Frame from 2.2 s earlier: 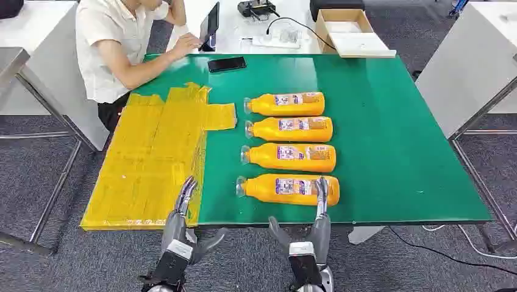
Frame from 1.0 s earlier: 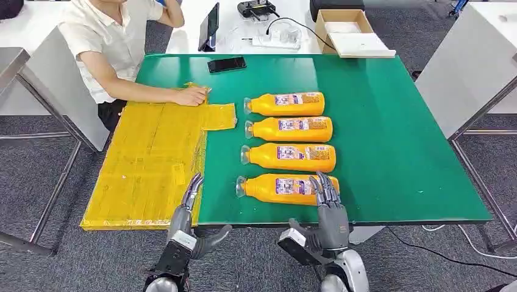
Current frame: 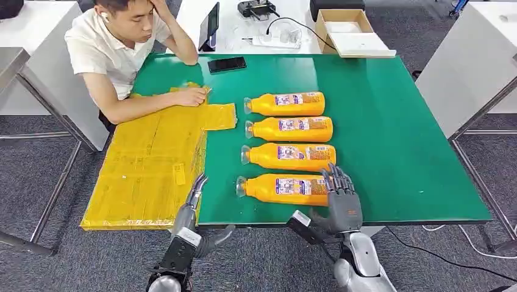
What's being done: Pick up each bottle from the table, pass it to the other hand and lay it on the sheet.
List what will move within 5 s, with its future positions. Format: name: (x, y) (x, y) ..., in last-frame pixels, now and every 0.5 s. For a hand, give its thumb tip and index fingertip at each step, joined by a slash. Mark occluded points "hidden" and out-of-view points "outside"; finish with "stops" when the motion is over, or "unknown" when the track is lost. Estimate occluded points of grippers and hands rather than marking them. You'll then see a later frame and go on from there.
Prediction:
orange detergent bottle: (289, 189) (289, 188) (289, 187) (286, 185) (281, 183) (275, 179) (264, 172) (237, 178) (200, 194) (169, 200) (148, 188)
left robot hand: (233, 227)/(206, 176) (233, 225)/(205, 174) (234, 224)/(207, 172) (234, 222)/(208, 171) (234, 220)/(208, 170) (231, 218)/(205, 170) (216, 209)/(194, 176) (213, 208)/(192, 176) (218, 212)/(198, 172) (212, 211)/(186, 173) (189, 201)/(149, 184)
right robot hand: (309, 212)/(323, 169) (305, 207)/(318, 165) (300, 203)/(314, 162) (298, 201)/(311, 164) (297, 199)/(308, 166) (293, 197)/(304, 167) (282, 197)/(297, 164) (261, 206)/(272, 170) (234, 222)/(234, 181) (228, 232)/(225, 187) (253, 232)/(257, 187)
human hand on the right: (153, 6)/(146, 0) (164, 8)/(152, 0) (169, 11)/(156, 1) stops

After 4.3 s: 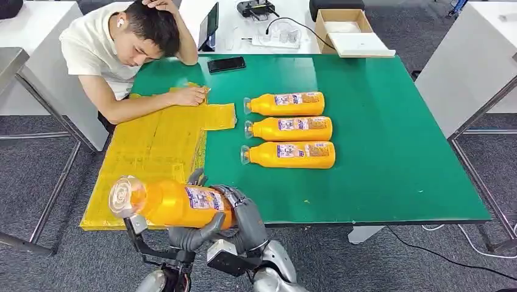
orange detergent bottle: (177, 204) (156, 193) (136, 181) (152, 178) (165, 175) (164, 173) (172, 175) (174, 176) (172, 177) (168, 140) (175, 89)
orange detergent bottle: (289, 154) (289, 154) (289, 154) (289, 154) (289, 154) (289, 154) (289, 154) (293, 164) (301, 190) stops
left robot hand: (221, 215)/(201, 169) (198, 205)/(164, 180) (175, 196)/(126, 190) (173, 194)/(137, 177) (172, 190)/(151, 163) (176, 191)/(161, 156) (188, 191)/(164, 143) (184, 177)/(139, 129) (170, 173)/(118, 127) (174, 175)/(124, 127) (178, 177)/(131, 129)
right robot hand: (218, 231)/(212, 187) (243, 232)/(244, 187) (267, 232)/(276, 187) (306, 222)/(322, 179) (329, 212)/(348, 172) (325, 211)/(343, 172) (323, 214)/(342, 176) (313, 214)/(332, 175) (288, 214)/(304, 167) (297, 201)/(322, 161) (301, 210)/(317, 168)
human hand on the left: (203, 90)/(207, 94) (203, 90)/(207, 94) (203, 90)/(207, 94) (202, 90)/(206, 94) (202, 90)/(206, 94) (203, 90)/(207, 95) (219, 108)/(223, 114) (247, 141)/(248, 153) (263, 161)/(261, 180) (207, 132)/(213, 146) (208, 81)/(216, 89)
human hand on the right: (166, 13)/(144, 2) (167, 13)/(152, 2) (168, 14)/(160, 1) (167, 16)/(152, 1) (165, 19)/(145, 5) (169, 22)/(150, 8) (178, 16)/(164, 4) (185, 10)/(177, 0) (191, 15)/(186, 2) (179, 6)/(172, 0) (153, 12)/(150, 0)

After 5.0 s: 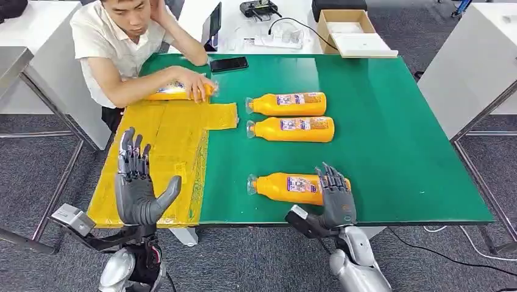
orange detergent bottle: (301, 189) (299, 183) (298, 177) (280, 175) (263, 173) (245, 172) (199, 195) (187, 189) (173, 180) (158, 169) (158, 180)
left robot hand: (178, 177)/(131, 129) (185, 179)/(147, 129) (193, 180)/(164, 130) (205, 190)/(177, 143) (217, 200)/(190, 155) (229, 210)/(204, 168) (230, 207)/(205, 161) (220, 197)/(199, 163) (205, 185)/(179, 167) (188, 177)/(145, 165) (171, 192)/(158, 163)
right robot hand: (301, 210)/(317, 168) (302, 202)/(316, 165) (304, 194)/(314, 163) (288, 194)/(298, 161) (271, 195)/(281, 160) (255, 196)/(265, 158) (224, 223)/(217, 180) (209, 227)/(211, 179) (198, 241)/(209, 186) (208, 257)/(209, 200) (234, 240)/(242, 183)
human hand on the left: (208, 81)/(216, 89) (209, 98)/(214, 104) (210, 115)/(213, 120) stops
human hand on the right: (153, 12)/(150, 0) (153, 17)/(151, 4) (152, 22)/(151, 9) (159, 20)/(158, 7) (166, 18)/(165, 6) (174, 16)/(172, 4) (183, 8)/(176, 0) (185, 9)/(178, 0) (183, 13)/(178, 1) (179, 16)/(174, 4) (176, 19)/(172, 7)

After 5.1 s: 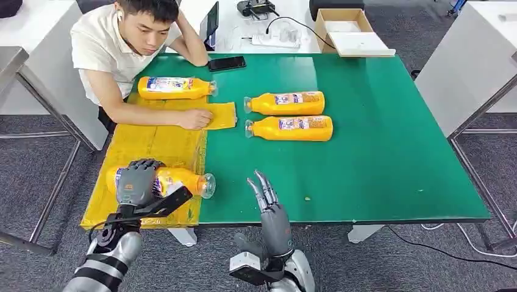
orange detergent bottle: (158, 182) (154, 177) (150, 172) (150, 172) (150, 172) (150, 172) (150, 172) (156, 152) (166, 119) (170, 109) (170, 107)
orange detergent bottle: (290, 129) (290, 129) (290, 129) (290, 129) (290, 129) (291, 150) (293, 171) (293, 179) (293, 179) (293, 178) (293, 174)
left robot hand: (168, 195)/(160, 163) (167, 191)/(160, 157) (166, 187)/(159, 152) (159, 195)/(160, 151) (172, 192)/(160, 142) (175, 192)/(149, 142) (178, 192)/(138, 143) (182, 192)/(136, 142) (187, 192)/(141, 141) (189, 189)/(145, 137) (192, 184)/(150, 132)
right robot hand: (239, 236)/(249, 179) (241, 236)/(251, 181) (243, 236)/(253, 182) (243, 238)/(252, 185) (243, 240)/(252, 189) (253, 227)/(266, 179) (263, 215)/(280, 169) (282, 206)/(296, 163) (308, 199)/(315, 160) (310, 198)/(320, 156) (311, 191)/(320, 150)
human hand on the left: (208, 113)/(212, 118) (208, 113)/(212, 118) (208, 113)/(212, 118) (213, 113)/(217, 119) (234, 116)/(238, 124) (244, 137)/(245, 147) (253, 157)/(252, 170) (233, 145)/(234, 156) (192, 111)/(200, 118) (169, 138)/(174, 145) (168, 145)/(173, 151)
human hand on the right: (176, 19)/(172, 7) (177, 19)/(173, 7) (179, 19)/(174, 6) (179, 17)/(175, 5) (179, 15)/(175, 2) (181, 16)/(177, 3) (183, 17)/(179, 4) (180, 16)/(173, 4) (172, 14)/(161, 2) stops

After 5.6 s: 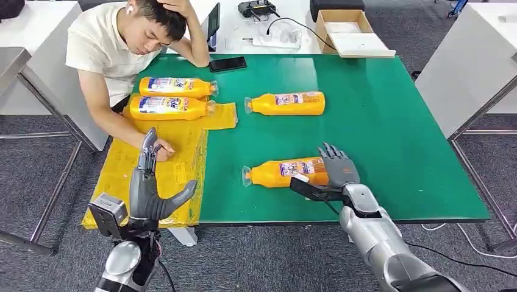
orange detergent bottle: (293, 172) (287, 173) (280, 176) (261, 181) (252, 179) (224, 187) (205, 194) (199, 200) (197, 200) (196, 205) (191, 194)
left robot hand: (195, 181)/(153, 129) (200, 183)/(166, 127) (201, 187)/(167, 132) (190, 188)/(149, 142) (197, 199)/(160, 147) (201, 207)/(174, 151) (212, 215)/(192, 154) (219, 217)/(200, 153) (222, 215)/(206, 156) (219, 225)/(203, 177) (213, 208)/(183, 177)
right robot hand: (311, 187)/(319, 148) (309, 187)/(313, 156) (303, 192)/(306, 163) (285, 206)/(290, 173) (270, 209)/(282, 170) (248, 216)/(256, 174) (230, 220)/(234, 177) (224, 226)/(225, 183) (222, 228)/(221, 184) (209, 242)/(211, 184) (206, 258)/(205, 190)
human hand on the left: (170, 145)/(174, 152) (169, 145)/(173, 152) (171, 145)/(176, 151) (169, 146)/(174, 152) (168, 144)/(173, 151) (167, 143)/(171, 149) (166, 143)/(170, 149) (165, 143)/(169, 149) (165, 143)/(169, 150) (164, 143)/(168, 149) (139, 135)/(142, 143)
human hand on the right: (178, 14)/(158, 2) (175, 11)/(165, 1) (178, 14)/(169, 3) (180, 10)/(175, 1) (178, 13)/(174, 2) (168, 12)/(166, 0) (173, 11)/(167, 1) (173, 17)/(158, 13) (172, 20)/(150, 12) (177, 14)/(162, 3) (184, 6)/(175, 0)

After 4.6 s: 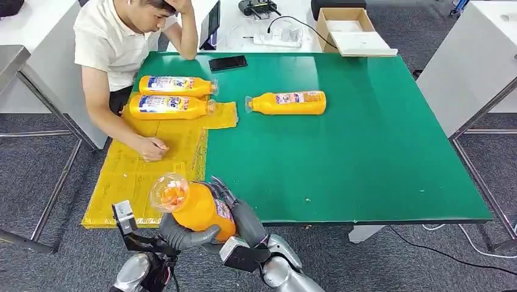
orange detergent bottle: (196, 207) (190, 190) (170, 176) (162, 174) (154, 172) (149, 170) (156, 170) (159, 169) (159, 169) (159, 169) (156, 165)
orange detergent bottle: (286, 103) (286, 103) (286, 103) (286, 103) (286, 103) (286, 103) (286, 103) (286, 103) (290, 119) (284, 180) (284, 180)
left robot hand: (218, 227)/(202, 182) (212, 203)/(178, 176) (193, 187)/(160, 159) (184, 184)/(161, 156) (175, 181)/(163, 154) (170, 180)/(167, 151) (185, 188)/(188, 150) (197, 196)/(197, 148) (185, 180)/(154, 123) (184, 205)/(151, 150) (198, 210)/(160, 152)
right robot hand: (205, 245)/(208, 184) (207, 261)/(204, 191) (238, 257)/(235, 181) (244, 252)/(241, 177) (250, 246)/(248, 172) (255, 241)/(253, 169) (255, 240)/(252, 171) (254, 240)/(250, 173) (262, 238)/(263, 173) (343, 211)/(369, 161) (296, 196)/(330, 153)
human hand on the left: (164, 143)/(168, 149) (132, 133)/(135, 141) (121, 131)/(125, 136) (121, 130)/(125, 136) (120, 130)/(124, 136) (120, 130)/(124, 136) (119, 129)/(124, 135) (194, 103)/(201, 116) (263, 120)/(262, 131) (248, 160)/(246, 178) (192, 157)/(199, 171)
human hand on the right: (178, 12)/(166, 1) (186, 4)/(178, 0) (182, 6)/(174, 0) (182, 7)/(174, 0) (182, 8)/(174, 0) (182, 9)/(174, 0) (183, 7)/(175, 0) (183, 6)/(176, 0) (188, 5)/(181, 0) (189, 6)/(183, 0) (185, 5)/(178, 0)

